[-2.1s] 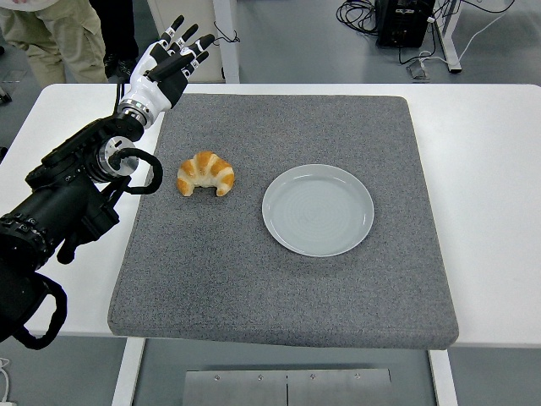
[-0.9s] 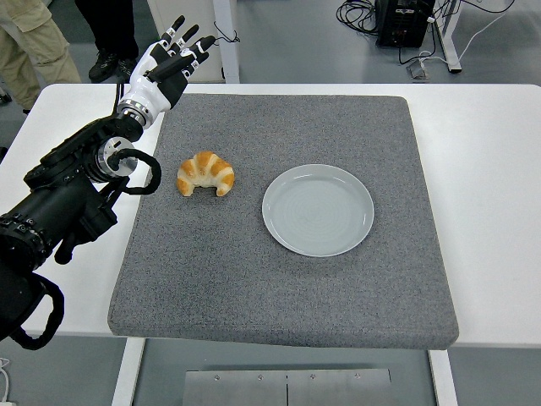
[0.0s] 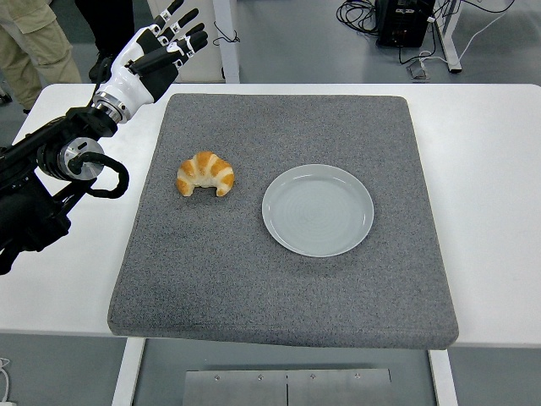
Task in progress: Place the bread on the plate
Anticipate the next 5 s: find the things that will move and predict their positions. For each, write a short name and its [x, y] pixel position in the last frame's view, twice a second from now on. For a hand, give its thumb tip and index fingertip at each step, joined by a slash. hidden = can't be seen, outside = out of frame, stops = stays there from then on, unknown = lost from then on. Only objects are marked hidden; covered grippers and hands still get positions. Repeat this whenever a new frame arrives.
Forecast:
croissant: [205, 173] [205, 173] [205, 173] [205, 173] [205, 173] [205, 173] [205, 173] [205, 173] [206, 167] [206, 146] [198, 105]
white and black robot hand: [205, 35]/[182, 0] [199, 37]/[172, 0] [212, 93]/[188, 26] [205, 140]/[194, 56] [190, 191]/[197, 113] [191, 197]/[198, 124] [207, 196]/[214, 126] [215, 190]/[220, 121] [218, 184]/[227, 135] [217, 162]/[227, 133] [208, 123]/[223, 93]

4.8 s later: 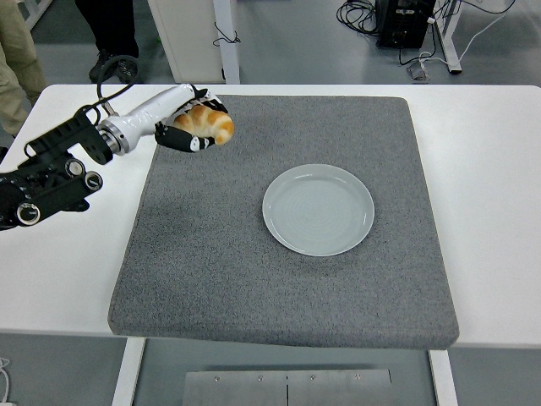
croissant: [204, 124] [190, 75] [227, 65] [279, 88] [308, 139] [327, 180] [326, 199] [326, 209] [325, 213] [323, 211] [320, 207]
white and black robot hand: [213, 141]/[227, 112] [199, 94]/[216, 62] [234, 88]/[259, 56] [283, 111]/[313, 81] [310, 157]/[340, 136] [326, 195]/[357, 177] [325, 212]/[354, 196] [326, 221]/[354, 205] [325, 226]/[353, 207] [324, 224]/[358, 198] [318, 223]/[368, 175]

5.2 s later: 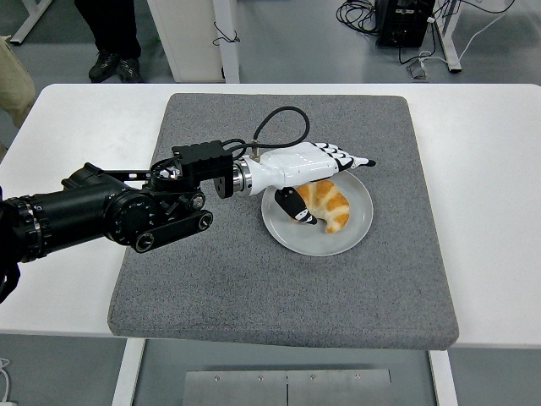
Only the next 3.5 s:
white and black robot hand: [315, 222]/[374, 163] [310, 181]/[366, 110] [317, 100]/[326, 20] [294, 53]/[273, 1] [265, 40]/[235, 0] [243, 38]/[210, 1] [221, 47]/[192, 21] [222, 60]/[195, 37]

